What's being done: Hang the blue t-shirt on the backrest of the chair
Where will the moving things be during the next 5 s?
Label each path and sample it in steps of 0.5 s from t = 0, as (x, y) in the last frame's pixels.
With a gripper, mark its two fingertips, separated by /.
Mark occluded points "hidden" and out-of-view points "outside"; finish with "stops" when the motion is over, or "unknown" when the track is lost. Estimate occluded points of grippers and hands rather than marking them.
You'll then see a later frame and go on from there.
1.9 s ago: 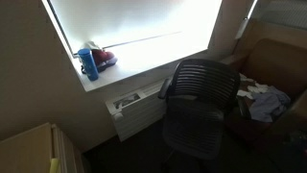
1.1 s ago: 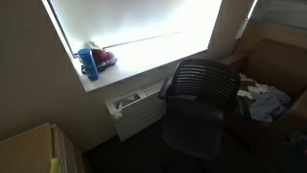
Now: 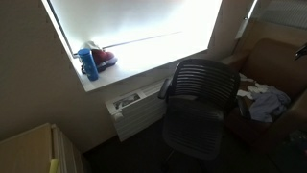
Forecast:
black robot gripper: (295, 59)/(305, 67) (291, 60)/(305, 68) (285, 63)/(299, 72) (281, 70)/(293, 79) (280, 78)/(287, 86) (279, 83)/(283, 90) (277, 87)/(279, 93) (274, 90)/(275, 96) (271, 93)/(271, 99) (270, 95)/(270, 99) (270, 95)/(271, 97)

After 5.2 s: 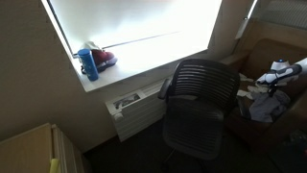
blue t-shirt: (269, 104) (265, 100) (260, 88) (255, 75) (253, 67) (249, 50) (235, 27) (224, 40) (212, 52) (206, 58) (209, 57)
black robot gripper: (270, 95)/(271, 96) (268, 85)/(268, 86) (269, 67)/(270, 68) (271, 50)/(271, 51) (270, 38)/(270, 39) (267, 26)/(267, 27) outside outside outside (219, 18)/(220, 19) (218, 18)/(219, 19)

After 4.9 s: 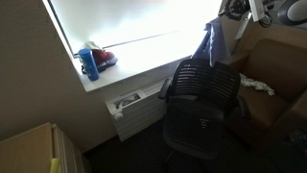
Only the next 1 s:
blue t-shirt: (210, 55) (206, 63) (205, 71)
black robot gripper: (218, 15)/(219, 16) (218, 26)/(218, 27) (221, 41)/(222, 42)

